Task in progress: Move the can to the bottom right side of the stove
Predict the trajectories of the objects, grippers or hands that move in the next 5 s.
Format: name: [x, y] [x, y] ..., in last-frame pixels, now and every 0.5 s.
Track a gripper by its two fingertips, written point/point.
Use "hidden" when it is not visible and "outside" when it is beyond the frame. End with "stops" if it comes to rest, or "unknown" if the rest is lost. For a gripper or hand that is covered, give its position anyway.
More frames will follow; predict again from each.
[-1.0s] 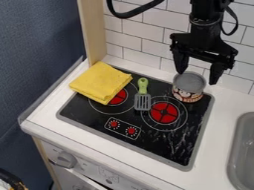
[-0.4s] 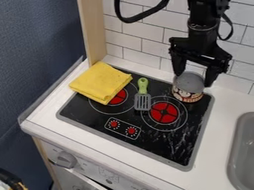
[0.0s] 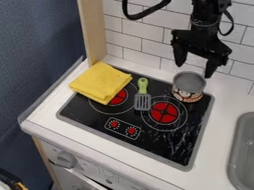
mushroom can with gray lid: [189, 87] [189, 87] [189, 87] [189, 87] [190, 88] [194, 92] [194, 98] [195, 100] [201, 109] [193, 122] [182, 139]
black robot gripper: [179, 67]/[207, 78] [168, 65]/[197, 69] [158, 65]/[185, 67] [153, 69]/[180, 69] [159, 75]/[186, 74] [171, 80]/[198, 80] [177, 85]/[204, 86] [182, 84]/[210, 88] [191, 96]/[221, 104] [184, 106]/[214, 117] [177, 118]/[206, 133]

